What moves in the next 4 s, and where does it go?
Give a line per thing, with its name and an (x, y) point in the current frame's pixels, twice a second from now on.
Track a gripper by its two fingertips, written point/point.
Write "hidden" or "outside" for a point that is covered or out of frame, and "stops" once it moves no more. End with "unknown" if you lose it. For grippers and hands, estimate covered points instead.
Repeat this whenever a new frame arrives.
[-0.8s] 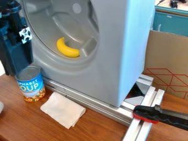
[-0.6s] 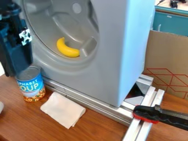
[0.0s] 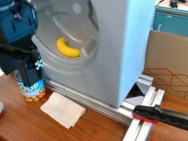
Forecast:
white folded cloth: (63, 110) (63, 110) (63, 110) (63, 110) (63, 110) (63, 110) (53, 120) (40, 136) (37, 140)
black robot gripper: (7, 74)/(29, 86) (24, 88)/(42, 96) (39, 97)/(54, 105) (45, 103)/(60, 113) (49, 107)/(63, 116) (52, 109)/(65, 118) (42, 118)/(56, 128) (29, 129)/(44, 139) (26, 130)/(42, 140)

